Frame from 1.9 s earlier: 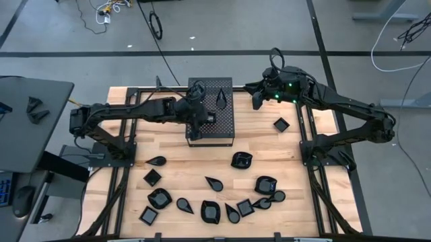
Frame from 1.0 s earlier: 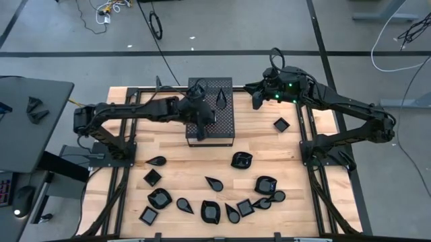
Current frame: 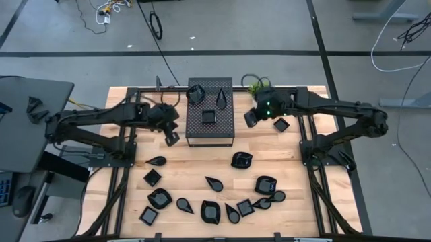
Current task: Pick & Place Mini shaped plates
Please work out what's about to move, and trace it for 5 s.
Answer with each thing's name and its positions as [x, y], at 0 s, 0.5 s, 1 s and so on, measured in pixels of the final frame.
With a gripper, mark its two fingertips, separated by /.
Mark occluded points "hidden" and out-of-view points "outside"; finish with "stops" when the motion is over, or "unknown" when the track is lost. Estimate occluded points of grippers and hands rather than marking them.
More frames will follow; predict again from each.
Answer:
black teardrop mini plate: [215, 184] [215, 184] [215, 184] [215, 184] [215, 184] [215, 184] [214, 184] [218, 156] [221, 123] [222, 100] [222, 97]
robot's left gripper: [178, 126]/[178, 126] [170, 144]/[170, 144] [170, 155]/[170, 156] [170, 157]/[170, 158] [170, 157]/[170, 158] [170, 157]/[170, 158] [170, 157]/[171, 157] [171, 154]/[171, 155] [176, 142]/[177, 142] [177, 124]/[177, 125] [177, 115]/[177, 116]
robot's right gripper: [245, 116]/[248, 115] [250, 155]/[255, 153] [235, 187]/[239, 185] [210, 187]/[211, 180] [212, 181]/[214, 177] [213, 181]/[214, 178] [214, 180]/[214, 180] [213, 175]/[213, 175] [226, 113]/[226, 113] [227, 92]/[227, 92] [224, 98]/[224, 98]

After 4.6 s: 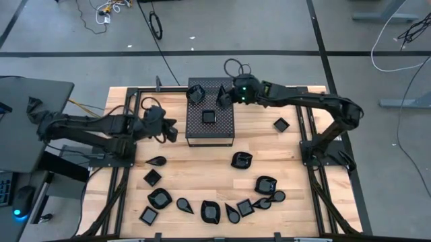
robot's left gripper: [176, 121]/[177, 121] [178, 116]/[178, 116] stops
robot's right gripper: [225, 93]/[225, 93] [224, 96]/[224, 96] [224, 96]/[224, 95] [224, 96]/[225, 95] [224, 96]/[227, 94] [223, 110]/[224, 109] [222, 108]/[222, 108] [220, 105]/[221, 105] [220, 105]/[220, 105] [221, 102]/[221, 102] [224, 104]/[224, 104]

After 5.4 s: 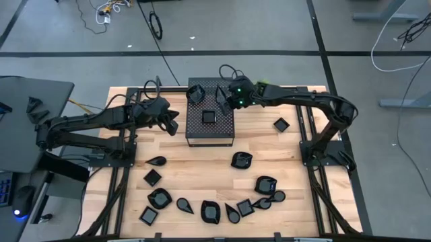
robot's left gripper: [179, 113]/[179, 113] [179, 113]/[179, 113] [179, 113]/[179, 113] [179, 113]/[179, 113] [179, 113]/[179, 113] [179, 112]/[180, 113] [179, 112]/[180, 113] [179, 112]/[180, 113] [179, 112]/[180, 113] [180, 117]/[180, 118] [159, 140]/[159, 140]
robot's right gripper: [223, 103]/[223, 103] [222, 102]/[222, 101] [221, 101]/[221, 101] [217, 101]/[217, 101] [216, 102]/[217, 102] [217, 99]/[217, 99] [217, 100]/[217, 100] [217, 101]/[217, 101] [219, 93]/[219, 93] [232, 84]/[232, 84] [234, 96]/[234, 96]

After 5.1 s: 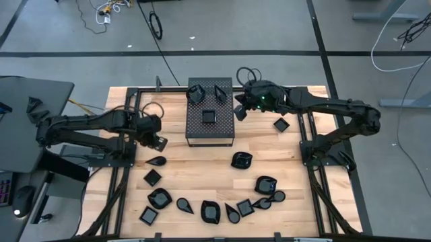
black leaf-shaped mini plate: [160, 198] [160, 198] [160, 198] [160, 199] [162, 200] [167, 198] [176, 170] [188, 126] [198, 91] stops
robot's left gripper: [158, 146]/[159, 146] [157, 176]/[160, 181] [163, 186]/[164, 196] [166, 188]/[164, 196] [164, 194]/[164, 195] [160, 196]/[160, 196] [178, 165]/[178, 165] [191, 96]/[191, 96] [191, 88]/[191, 88] stops
robot's right gripper: [235, 97]/[235, 97] [237, 106]/[237, 106] [233, 126]/[233, 126] [233, 128]/[233, 128] [231, 129]/[232, 128] [232, 129]/[232, 128] [238, 123]/[238, 123] [239, 117]/[239, 116] stops

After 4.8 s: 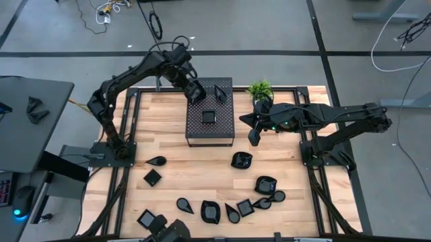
robot's left gripper: [188, 88]/[188, 89] [187, 86]/[190, 88] [189, 85]/[189, 86] [189, 85]/[189, 85] [191, 87]/[191, 87] [195, 81]/[195, 81] [196, 82]/[196, 82] [194, 85]/[194, 85] [186, 118]/[187, 118] [160, 169]/[163, 171] [140, 177]/[149, 178]

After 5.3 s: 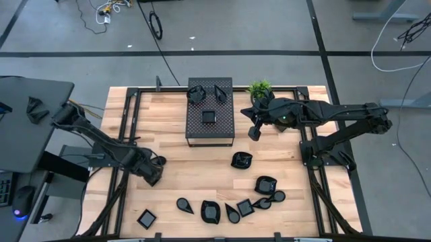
black square mini plate: [152, 177] [154, 178] [171, 169] [201, 137] [211, 114] stops
robot's left gripper: [144, 173]/[151, 175] [149, 175]/[151, 176] [163, 177]/[163, 177] [198, 131]/[198, 132] [212, 107]/[212, 108] [209, 110]/[209, 111] [209, 109]/[209, 110] [212, 101]/[213, 107] [190, 113]/[191, 117] [172, 147]/[174, 149] [172, 157]/[173, 159]
robot's right gripper: [241, 111]/[241, 111] [240, 109]/[240, 109] [240, 107]/[240, 107] [242, 111]/[242, 111] [246, 115]/[246, 115] [245, 115]/[245, 114] [244, 114]/[244, 114] [244, 114]/[244, 114] [241, 117]/[241, 117] [239, 134]/[239, 134] [235, 190]/[236, 184]

